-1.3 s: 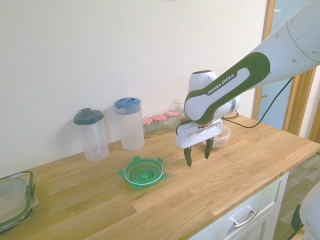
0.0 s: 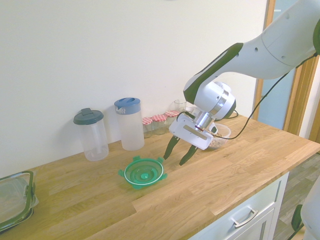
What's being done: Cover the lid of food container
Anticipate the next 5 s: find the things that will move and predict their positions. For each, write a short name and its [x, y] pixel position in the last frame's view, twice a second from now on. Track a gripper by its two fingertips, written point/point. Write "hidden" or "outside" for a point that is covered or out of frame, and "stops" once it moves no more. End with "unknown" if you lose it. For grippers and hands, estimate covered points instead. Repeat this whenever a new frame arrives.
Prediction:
green round container lid: [143, 173] [143, 173] [143, 173] [142, 173] [139, 174] [137, 173] [141, 175] [163, 160] [194, 119] [215, 101] [225, 101]
black two-finger robot gripper: [165, 159]/[181, 165] [150, 164]/[167, 171] [143, 165]/[159, 173] [143, 166]/[157, 173] [146, 168]/[154, 172] [148, 169]/[152, 171] [153, 172]/[156, 173] [172, 153]/[175, 153] [198, 110]/[201, 109] [212, 92]/[214, 91] [217, 95]/[218, 93]

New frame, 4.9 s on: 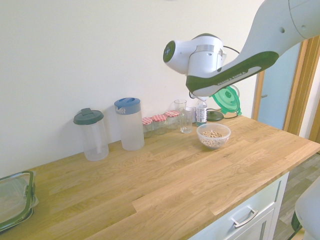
green round container lid: [225, 98] [224, 107] [222, 114] [218, 119] [215, 121] [219, 123] [219, 124] [218, 125] [215, 126] [214, 129] [214, 131]
black two-finger robot gripper: [217, 92]/[218, 91] [218, 102]/[219, 100] [218, 111]/[219, 108] [213, 115]/[214, 112] [209, 117]/[210, 114] [213, 119]/[213, 116] [213, 120]/[213, 117] [212, 122]/[212, 116] [208, 127]/[209, 113] [202, 129]/[204, 110] [198, 128]/[199, 108]

